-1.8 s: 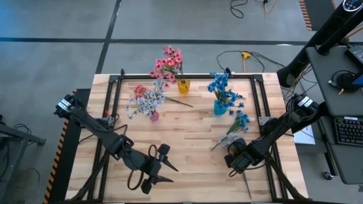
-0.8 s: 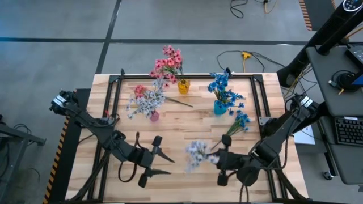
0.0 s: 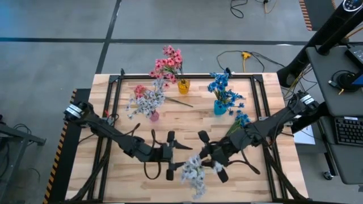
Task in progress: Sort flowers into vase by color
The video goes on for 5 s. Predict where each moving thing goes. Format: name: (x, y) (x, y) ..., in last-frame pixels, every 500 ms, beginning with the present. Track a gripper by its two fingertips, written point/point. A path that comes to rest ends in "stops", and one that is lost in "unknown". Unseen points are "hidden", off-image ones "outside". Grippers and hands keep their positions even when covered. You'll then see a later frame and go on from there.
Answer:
white flower bunch: (198, 172) (199, 169) (199, 157) (196, 145) (180, 131) (163, 116) (155, 116) (157, 115) (144, 113) (135, 103) (137, 96)
robot's left gripper: (192, 151)/(192, 162) (195, 158)/(194, 170) (195, 157)/(195, 159) (193, 150)/(193, 150) (176, 132)/(176, 132) (164, 124)/(164, 124) (161, 118)/(161, 118) (162, 116)/(162, 116) (151, 120)/(151, 121) (151, 113)/(151, 113) (152, 106)/(152, 106)
robot's right gripper: (192, 167)/(191, 166) (192, 163)/(192, 162) (191, 161)/(191, 160) (196, 153)/(192, 142) (203, 147)/(199, 134) stops

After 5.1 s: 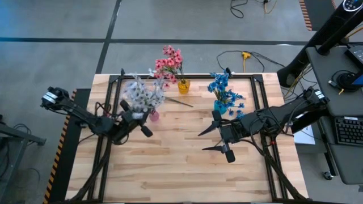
white flower bunch: (141, 96) (143, 94) (143, 93) (147, 93) (150, 93) (152, 93) (154, 93) (155, 93) (158, 96) (163, 102) (168, 108)
robot's left gripper: (152, 105)/(152, 105) (153, 102)/(153, 102) (152, 101)/(152, 101) (154, 102)/(154, 102) (155, 102)/(155, 102) (155, 102)/(155, 102) (155, 102)/(156, 103) (156, 102)/(156, 103) (158, 104)/(158, 104) (159, 107)/(159, 107) (161, 108)/(161, 109)

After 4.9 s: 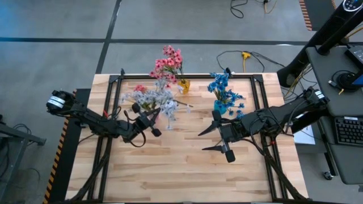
white flower bunch: (168, 108) (170, 109) (171, 109) (170, 108) (169, 107) (171, 105) (172, 106) (173, 105) (177, 104) (177, 105) (174, 116)
robot's left gripper: (161, 109)/(161, 109) (160, 108)/(160, 109) (160, 108)/(160, 108) (160, 108)/(161, 108) (161, 108)/(161, 108) (161, 107)/(162, 107) (162, 107)/(162, 107) (161, 106)/(162, 107) (161, 105)/(162, 106) (164, 109)/(164, 109) (168, 117)/(168, 117)
robot's right gripper: (202, 148)/(199, 136) (202, 148)/(198, 135) (202, 148)/(198, 135) (202, 148)/(198, 135) (202, 148)/(198, 135) (202, 148)/(198, 135) (202, 148)/(198, 135) (202, 148)/(198, 135) (202, 148)/(198, 135) (202, 155)/(200, 144) (189, 149)/(191, 138)

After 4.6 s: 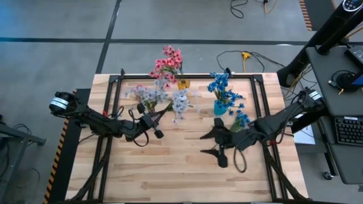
white flower bunch: (177, 105) (174, 119) (170, 132) (169, 137) (171, 129) (173, 122) (170, 113) (165, 106) stops
robot's left gripper: (165, 111)/(165, 111) (168, 121)/(168, 121) (166, 136)/(166, 136) (165, 141)/(165, 141) (160, 139)/(161, 145) (144, 123)/(145, 133) (133, 108)/(135, 117) (131, 105)/(133, 113) stops
robot's right gripper: (200, 151)/(200, 140) (184, 149)/(187, 138) (169, 150)/(172, 138) (160, 144)/(162, 137) (162, 140)/(162, 140) (168, 127)/(168, 127) (156, 108)/(157, 108) (155, 105)/(155, 104) stops

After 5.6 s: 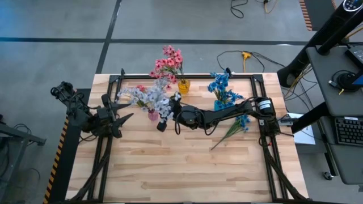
white flower bunch: (162, 107) (159, 109) (157, 107) (157, 111) (156, 112) (154, 109) (154, 107) stops

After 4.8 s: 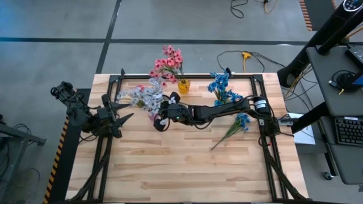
robot's left gripper: (131, 105)/(134, 114) (131, 105)/(134, 114) (131, 105)/(134, 114) (131, 106)/(134, 114) (132, 110)/(134, 119) (139, 124)/(141, 134) (137, 137)/(141, 147) (143, 146)/(145, 155) (135, 133)/(138, 142) (131, 130)/(135, 139) (131, 130)/(135, 139)
robot's right gripper: (154, 106)/(155, 105) (155, 106)/(155, 106) (153, 111)/(156, 105) (161, 116)/(164, 109) (181, 124)/(184, 116) (196, 144)/(198, 136) (187, 148)/(190, 140) (174, 128)/(178, 121) (174, 116)/(177, 109) (172, 110)/(176, 104) (176, 104)/(180, 99)

